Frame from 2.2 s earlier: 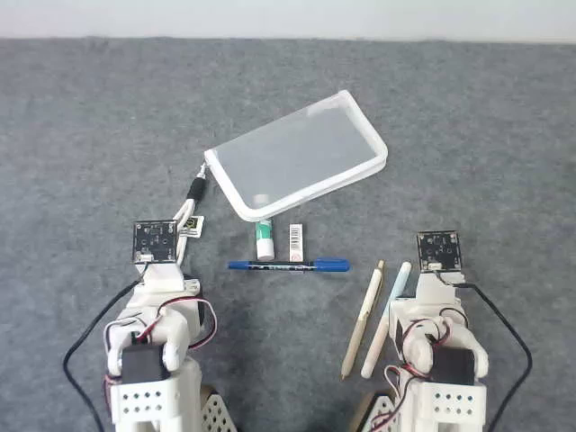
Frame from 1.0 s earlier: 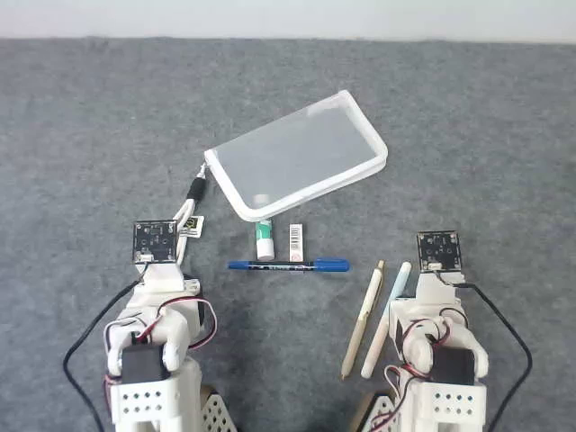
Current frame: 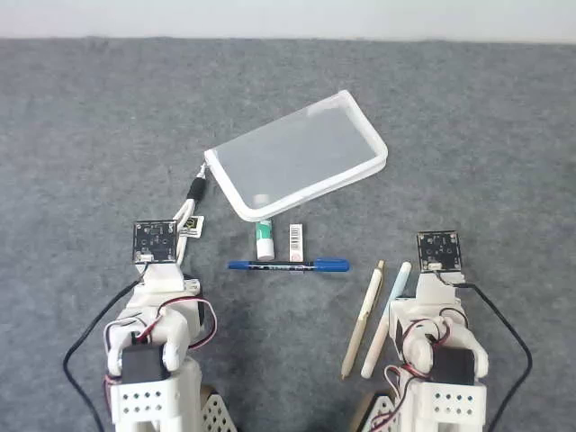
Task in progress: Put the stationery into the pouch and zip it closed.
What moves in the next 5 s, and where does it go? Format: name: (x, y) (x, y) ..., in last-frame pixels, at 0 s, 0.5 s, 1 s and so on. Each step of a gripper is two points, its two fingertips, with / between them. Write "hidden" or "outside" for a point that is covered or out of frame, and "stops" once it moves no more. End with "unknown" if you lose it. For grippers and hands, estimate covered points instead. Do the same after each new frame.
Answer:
translucent white zipper pouch: (296, 156) (296, 156) (296, 156) (296, 156) (296, 156) (296, 156) (296, 156) (296, 156) (298, 156) (320, 163) (327, 163)
left gripper: (169, 284)/(176, 284) (169, 284)/(176, 284) (160, 277)/(168, 278) (151, 270)/(160, 271) (137, 255)/(148, 257) (141, 219)/(169, 224) (158, 203)/(192, 210) (178, 193)/(213, 203) (198, 202)/(211, 205) (251, 212)/(263, 214) (252, 212)/(309, 215)

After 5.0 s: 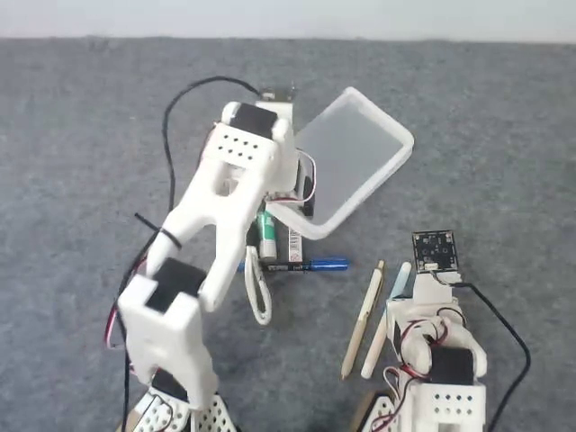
translucent white zipper pouch: (327, 163) (327, 162) (327, 162) (327, 162) (327, 162) (327, 162) (327, 162) (326, 162) (326, 163) (331, 165) (339, 167)
left gripper: (252, 212)/(309, 215) (209, 179)/(244, 186) (158, 207)/(178, 210) (158, 215)/(176, 219) (148, 220)/(166, 223) (137, 221)/(156, 224) (134, 221)/(153, 224) (134, 221)/(153, 224) (134, 221)/(153, 224) (138, 221)/(157, 224) (145, 219)/(163, 223)
right gripper: (417, 301)/(424, 301) (419, 299)/(426, 299) (428, 289)/(436, 289) (415, 242)/(422, 241) (358, 209)/(368, 207) (282, 210)/(298, 201) (245, 226)/(273, 209) (238, 238)/(272, 220) (245, 241)/(265, 231) (258, 239)/(269, 234) (273, 235)/(284, 230)

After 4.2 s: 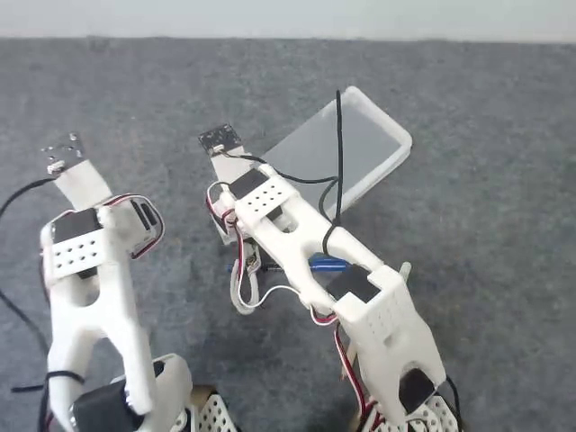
translucent white zipper pouch: (326, 163) (334, 166) (342, 168) (350, 171) (354, 168) (358, 165) (362, 161) (362, 154) (354, 148) (332, 145) (305, 138)
blue and black marker: (288, 266) (288, 272) (288, 278) (288, 284) stops
left gripper: (134, 221)/(153, 224) (141, 220)/(159, 223) (147, 218)/(166, 222) (154, 217)/(172, 221) (208, 208)/(220, 206) (261, 199)/(269, 190) (304, 189)/(308, 176) (306, 175)/(311, 169) (293, 167)/(298, 162) (266, 168)/(270, 164) (248, 169)/(252, 164)
right gripper: (249, 241)/(260, 236) (264, 238)/(275, 232) (279, 234)/(289, 229) (294, 230)/(304, 225) (306, 212)/(316, 207) (317, 193)/(329, 190) (327, 178)/(338, 175) (327, 178)/(338, 175) (329, 176)/(340, 174) (332, 174)/(343, 172) (346, 169)/(357, 166)

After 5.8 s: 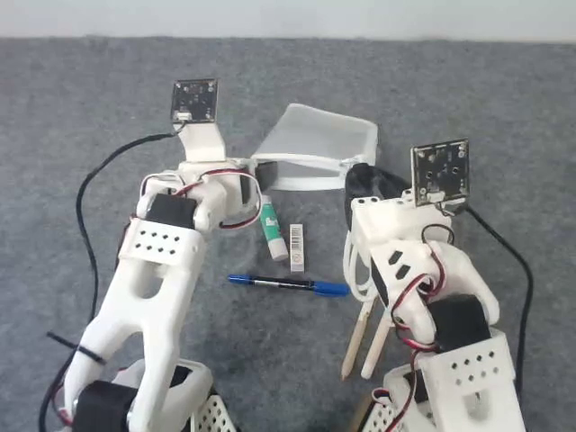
translucent white zipper pouch: (315, 149) (309, 151) (293, 155) (263, 160) (243, 163) (240, 165) (239, 166) (239, 167) (241, 168) (246, 169) (249, 170)
pastel blue and pink pen: (386, 320) (386, 320) (386, 320) (386, 320) (386, 320) (386, 318) (385, 312) (384, 307) (355, 277) (308, 231) (276, 198)
left gripper: (272, 178)/(277, 163) (261, 174)/(265, 165) (242, 170)/(246, 165) (211, 168)/(215, 163) (191, 168)/(195, 163) (189, 168)/(192, 164) (188, 168)/(192, 163) (187, 168)/(191, 163) (191, 167)/(194, 163) (197, 167)/(201, 163) (201, 167)/(204, 163)
right gripper: (354, 166)/(364, 165) (351, 172)/(362, 170) (350, 182)/(369, 179) (357, 212)/(391, 206) (372, 249)/(409, 243) (383, 266)/(415, 261) (385, 262)/(409, 259) (388, 257)/(403, 256) (359, 228)/(373, 227) (310, 183)/(328, 178) (274, 157)/(294, 150)

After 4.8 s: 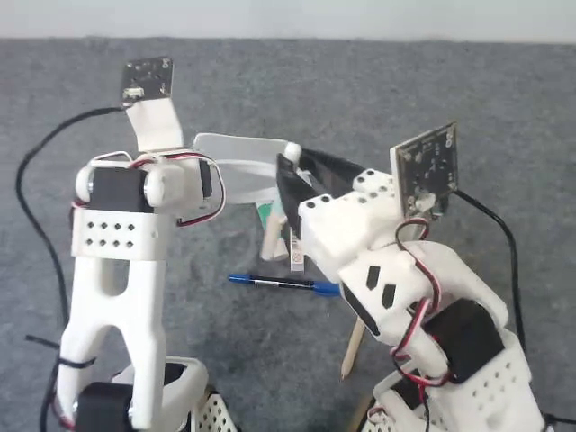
translucent white zipper pouch: (248, 170) (250, 170) (251, 170) (251, 170) (250, 171) (244, 171) (240, 171) stops
pastel blue and pink pen: (280, 203) (270, 191) (260, 179) (254, 174) (253, 174) (247, 175) (243, 175) stops
beige and white pen: (363, 320) (363, 320) (363, 320) (363, 320) (363, 320) (363, 320) (363, 320) (362, 319) (360, 318) (356, 317) (347, 313)
left gripper: (201, 167)/(204, 163) (201, 167)/(204, 163) (201, 167)/(204, 163) (201, 168)/(204, 163) (201, 168)/(204, 164) (193, 168)/(197, 163) (188, 167)/(192, 163) (188, 167)/(192, 163) (188, 167)/(192, 163) (188, 167)/(192, 163) (183, 167)/(186, 163)
right gripper: (280, 156)/(301, 149) (266, 159)/(283, 151) (251, 162)/(266, 153) (259, 173)/(277, 158) (280, 188)/(307, 165) (311, 199)/(346, 184) (337, 232)/(375, 221) (349, 256)/(383, 246) (357, 264)/(384, 260) (361, 270)/(380, 272) (355, 267)/(370, 269)

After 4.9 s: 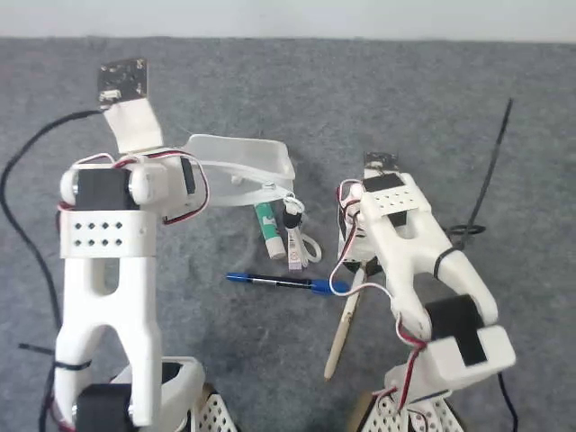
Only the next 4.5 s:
beige and white pen: (347, 318) (347, 293) (326, 258) (305, 223) (267, 188) (250, 171) (249, 173) (245, 177) (242, 181) (237, 178)
right gripper: (354, 271)/(369, 274) (358, 249)/(372, 250) (343, 214)/(357, 214) (327, 180)/(342, 178) (289, 149)/(302, 147) (261, 142)/(275, 135) (250, 157)/(265, 146) (230, 190)/(253, 162) (210, 222)/(240, 178) (241, 198)/(281, 165)

